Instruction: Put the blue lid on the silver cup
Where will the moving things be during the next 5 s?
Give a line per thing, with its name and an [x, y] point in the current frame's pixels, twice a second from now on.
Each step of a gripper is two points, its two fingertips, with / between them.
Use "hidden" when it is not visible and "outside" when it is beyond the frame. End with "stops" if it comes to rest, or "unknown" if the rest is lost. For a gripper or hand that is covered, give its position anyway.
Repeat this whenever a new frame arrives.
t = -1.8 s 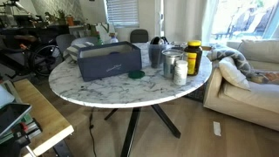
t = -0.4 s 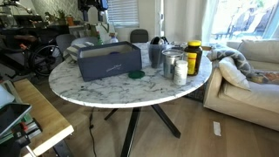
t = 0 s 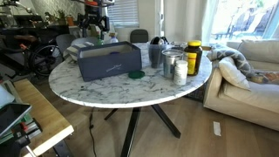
gripper: [102, 40]/[85, 38] [114, 37]/[98, 38] [117, 40]/[103, 43] [119, 39]/[105, 42] [116, 48]/[103, 51] [116, 49]/[104, 52] [120, 53]/[109, 56] [121, 56]/[117, 58] [116, 56]/[109, 58] [115, 51]/[103, 54] [123, 55]/[111, 59]

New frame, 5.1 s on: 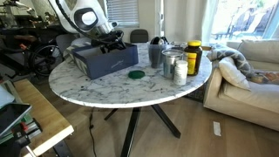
blue lid: hidden hidden hidden hidden [119, 54] [119, 45] [118, 33] [132, 16] [139, 17] [133, 26] [136, 23]
gripper: [124, 55]/[112, 59] [120, 53]/[109, 57] [122, 53]/[111, 58] [123, 58]/[117, 61] [122, 56]/[121, 56] [115, 49]/[115, 49] [122, 33]/[122, 33] [136, 17]/[136, 17] [144, 20]/[144, 20] [138, 31]/[138, 31] [142, 27]/[142, 27]

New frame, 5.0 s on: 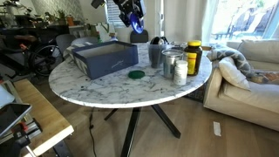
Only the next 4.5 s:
blue lid: [136, 23] [150, 10] [150, 8] [152, 5] [153, 6] [162, 6] [177, 4] [175, 17] [174, 31] [173, 46]
gripper: [142, 27]/[142, 27] [158, 15]/[158, 15] [157, 14]/[157, 14] [159, 10]/[159, 10] [160, 12]/[160, 12] [163, 13]/[163, 13] [182, 9]/[182, 9] [171, 28]/[171, 28] [178, 37]/[178, 37] [182, 41]/[179, 42]

